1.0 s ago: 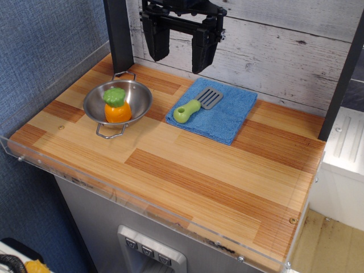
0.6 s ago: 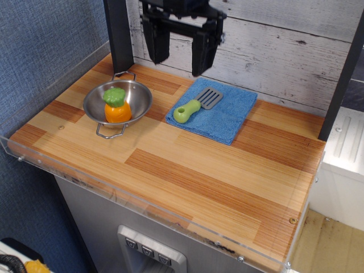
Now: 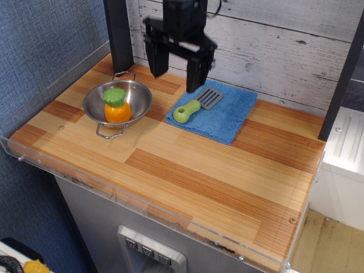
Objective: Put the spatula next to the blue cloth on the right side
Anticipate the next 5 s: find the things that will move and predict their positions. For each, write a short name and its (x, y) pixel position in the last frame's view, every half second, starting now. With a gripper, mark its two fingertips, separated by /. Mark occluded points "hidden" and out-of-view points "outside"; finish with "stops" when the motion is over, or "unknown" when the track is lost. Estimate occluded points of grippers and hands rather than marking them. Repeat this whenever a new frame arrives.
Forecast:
green-handled gray spatula: (198, 105) (198, 105) (198, 105) (198, 105) (199, 105) (201, 105) (214, 93) (242, 100) (266, 119) (274, 127) (275, 134)
black robot gripper: (159, 76)/(193, 91) (166, 99)/(198, 109) (177, 99)/(207, 109) (181, 102)/(211, 113) (187, 106)/(205, 113) (190, 107)/(203, 113) (204, 95)/(218, 101) (231, 102)/(247, 108) (254, 123)/(273, 130) (263, 131)/(281, 138) (264, 139)/(282, 147)

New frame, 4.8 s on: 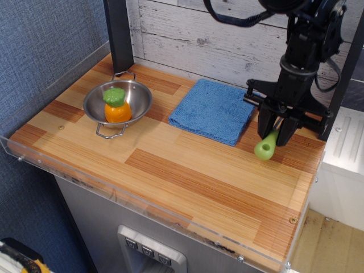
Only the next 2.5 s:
green-handled gray spatula: (275, 133) (276, 136) (276, 138) (277, 141) stops
black robot gripper: (264, 138)/(281, 146) (265, 141)/(282, 148) (265, 142)/(282, 150) (255, 139)/(291, 153) (238, 102)/(283, 115) (217, 72)/(260, 86)

